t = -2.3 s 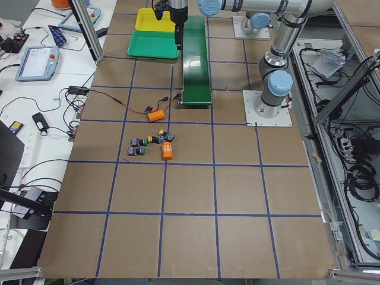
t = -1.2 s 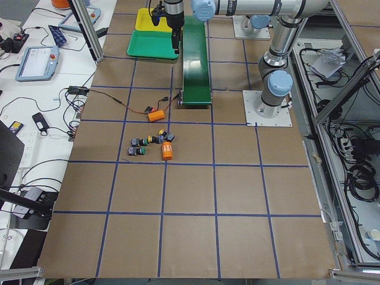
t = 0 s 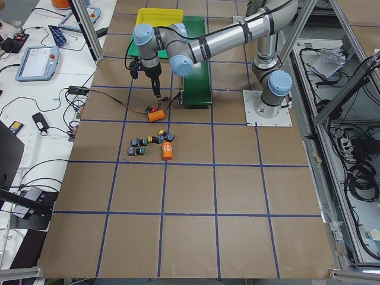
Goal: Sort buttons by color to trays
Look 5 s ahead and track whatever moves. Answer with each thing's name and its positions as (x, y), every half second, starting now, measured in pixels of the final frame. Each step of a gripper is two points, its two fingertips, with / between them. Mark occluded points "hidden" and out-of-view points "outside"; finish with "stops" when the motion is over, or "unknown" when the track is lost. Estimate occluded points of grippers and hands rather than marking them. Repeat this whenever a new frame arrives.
orange cylinder: (156, 116) (156, 116) (156, 116) (157, 114) (166, 106) (175, 97) (182, 92) (188, 88) (194, 85) (196, 83) (194, 81)
robot's left gripper: (158, 100)/(156, 88) (154, 115)/(152, 102) (156, 121)/(154, 111) (156, 119)/(155, 113) (159, 111)/(158, 105) (175, 101)/(172, 95) (194, 88)/(187, 84) (202, 83)/(194, 81) (202, 84)/(194, 84) (203, 88)/(193, 87) (198, 86)/(184, 81)

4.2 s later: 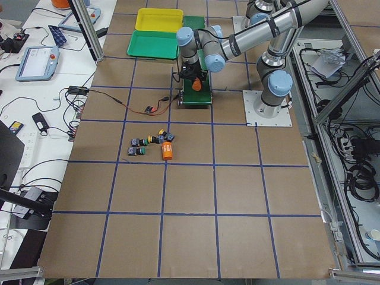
orange cylinder: (197, 84) (195, 82) (194, 80) (193, 79) hidden hidden hidden (194, 71) (194, 68) (194, 66) hidden
yellow push button: (166, 135) (166, 135) (166, 135) (166, 135) (166, 135) (166, 135) (167, 135) (168, 133) (174, 112) (181, 92) (189, 86)
robot's left gripper: (202, 86)/(194, 85) (203, 87)/(190, 85) (195, 92)/(183, 85) (182, 121)/(178, 109) (172, 133)/(177, 121) (166, 138)/(175, 127) (164, 138)/(171, 130) (165, 135)/(169, 130) (171, 116)/(175, 111) (178, 94)/(183, 90) (189, 87)/(189, 82)

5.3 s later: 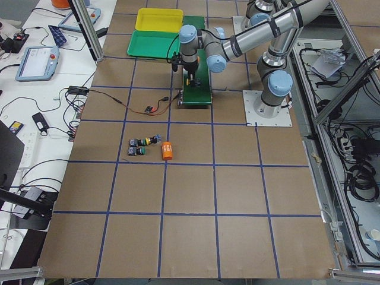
orange cylinder: hidden hidden hidden (195, 56) (194, 54) (194, 53) (194, 51) (194, 49) (194, 48) (194, 46) hidden
yellow push button: (194, 82) (194, 81) (195, 79) (195, 78) (195, 75) (195, 73) (195, 71) (195, 69) (195, 67) (195, 66) hidden
green push button: (136, 151) (136, 151) (136, 151) (136, 151) (136, 151) (136, 151) (136, 152) (136, 153) (136, 155) (135, 147) (157, 113)
robot's left gripper: (194, 87)/(193, 82) (192, 87)/(190, 77) (168, 99)/(165, 87) (136, 131)/(135, 118) (127, 153)/(128, 139) (130, 159)/(131, 145) (134, 162)/(135, 147) (136, 161)/(136, 146) (135, 159)/(136, 151) (138, 144)/(139, 136) (162, 109)/(162, 103)

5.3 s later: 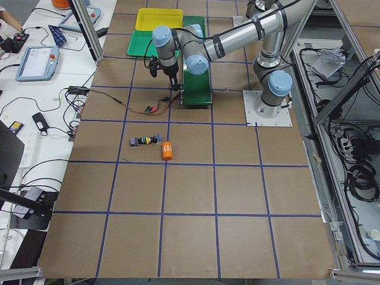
orange cylinder: hidden hidden hidden hidden (194, 36) (194, 34) (194, 32) (194, 31) (194, 29) (194, 28) hidden
yellow push button: hidden (195, 59) hidden hidden hidden hidden hidden (194, 49) (194, 47) (194, 46) hidden
green push button: (176, 87) (190, 85) (193, 84) (193, 84) (194, 83) (194, 81) (194, 78) (194, 77) hidden hidden (194, 71)
yellow push button: (153, 140) (153, 140) (153, 140) (153, 140) (153, 140) (153, 140) (153, 140) (154, 135) (156, 123) (160, 109) (188, 81)
robot's left gripper: (176, 91)/(176, 85) (190, 87)/(189, 82) (195, 89)/(193, 83) (183, 88)/(181, 76) (155, 105)/(155, 92) (149, 130)/(147, 116) (152, 141)/(151, 126) (154, 143)/(153, 131) (156, 138)/(156, 132) (166, 105)/(166, 100) (193, 86)/(192, 81)
robot's right gripper: outside (191, 7)/outside (187, 23)/(189, 15) (185, 27)/(188, 18) (186, 26)/(188, 18) (186, 26)/(189, 18) (186, 27)/(189, 19) (187, 30)/(190, 22) (188, 34)/(191, 26) (190, 42)/(192, 33) (195, 47)/(196, 38)

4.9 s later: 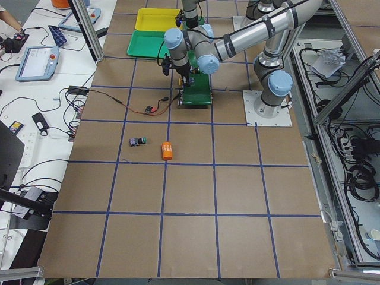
orange cylinder: hidden hidden hidden (194, 20) (193, 19) (193, 18) (193, 17) (193, 15) (193, 13) stops
yellow push button: hidden hidden hidden (178, 17) (174, 16) (169, 15) (163, 14) (161, 17) (161, 21) stops
green push button: (194, 71) hidden hidden hidden hidden hidden (194, 58) (194, 56) (194, 54) hidden hidden
yellow push button: (188, 81) (191, 81) (194, 82) (194, 80) (194, 77) (194, 75) (194, 73) hidden hidden hidden hidden
green push button: (138, 141) (138, 141) (138, 141) (138, 141) (138, 141) (137, 142) (137, 142) (146, 129) (160, 111) (177, 89) (189, 85)
robot's left gripper: (188, 87)/(188, 82) (199, 85)/(198, 80) (195, 86)/(195, 81) (187, 82)/(186, 70) (160, 109)/(162, 95) (134, 142)/(138, 127) (133, 149)/(135, 135) (140, 143)/(141, 137) (155, 119)/(155, 113) (179, 92)/(179, 87) (192, 86)/(192, 81)
robot's right gripper: (194, 46)/(196, 38) (196, 48)/(197, 40) (195, 45)/(196, 41) (185, 31)/(186, 27) (171, 18)/(173, 15) (164, 16)/(166, 13) (161, 18)/(162, 15) (162, 19)/(163, 15) (162, 20)/(163, 16) (161, 20)/(163, 13) (165, 9)/(168, 2)

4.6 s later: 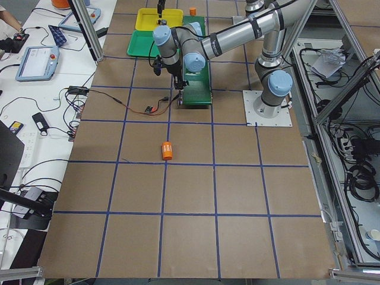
green push button: hidden hidden hidden hidden (193, 44) (193, 42) (193, 40) (192, 39) hidden hidden (166, 26)
yellow push button: hidden hidden hidden (193, 60) (192, 57) (192, 55) (192, 53) (192, 52) hidden hidden hidden
green push button: (182, 84) (191, 85) (197, 84) (197, 83) hidden hidden hidden (197, 72) (197, 70) (197, 69) hidden
orange cylinder with white print: (167, 151) (167, 151) (167, 151) (167, 151) (167, 151) (167, 150) (167, 150) (168, 146) (177, 114) (186, 92) (194, 87)
robot's left gripper: (182, 89)/(182, 84) (194, 86)/(194, 81) (193, 86)/(194, 78) (174, 100)/(179, 87) (162, 134)/(175, 124) (155, 148)/(172, 143) (158, 154)/(173, 149) (163, 149)/(172, 146) (170, 114)/(179, 112) (184, 91)/(193, 90) (191, 87)/(200, 85)
robot's right gripper: (160, 19)/(163, 11) (169, 5)/outside (185, 0)/outside (189, 10)/(190, 3) (187, 20)/(188, 12) (187, 31)/(188, 24) (187, 37)/(188, 30) (188, 40)/(189, 33) (189, 41)/(190, 35) (187, 37)/(188, 33) (170, 26)/(171, 23)

